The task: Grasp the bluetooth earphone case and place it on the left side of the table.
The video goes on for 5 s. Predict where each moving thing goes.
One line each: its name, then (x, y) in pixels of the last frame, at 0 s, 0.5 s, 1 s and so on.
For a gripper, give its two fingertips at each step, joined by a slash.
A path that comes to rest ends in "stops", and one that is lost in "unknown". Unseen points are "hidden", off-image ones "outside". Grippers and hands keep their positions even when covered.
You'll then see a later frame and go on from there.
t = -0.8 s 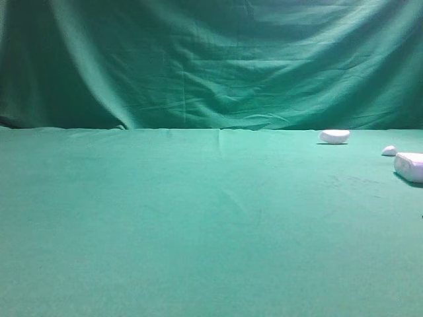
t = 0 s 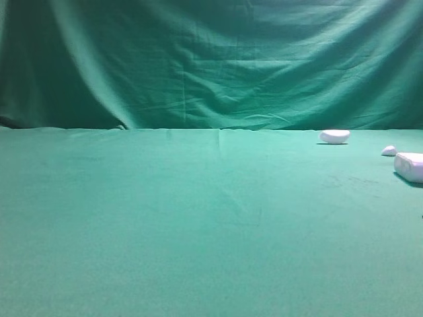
white earphone case: (412, 168) (412, 168) (412, 168) (412, 168) (412, 168) (412, 168) (412, 168) (414, 168) (322, 89) (175, 69) (11, 132)
black robot gripper: outside outside outside outside outside outside (382, 176)/(422, 177) (390, 177)/(422, 177) (302, 95)/(337, 96) (158, 73)/(196, 75) (0, 136)/(34, 140)

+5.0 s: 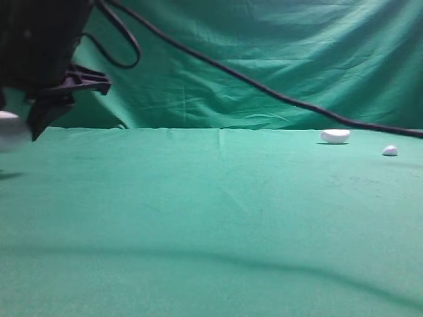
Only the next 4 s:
white earphone case: (11, 132) (9, 159) (9, 164) stops
black robot gripper: (0, 136)/(34, 140) (0, 137)/(52, 141) (0, 12)/(67, 17) outside outside outside outside outside outside

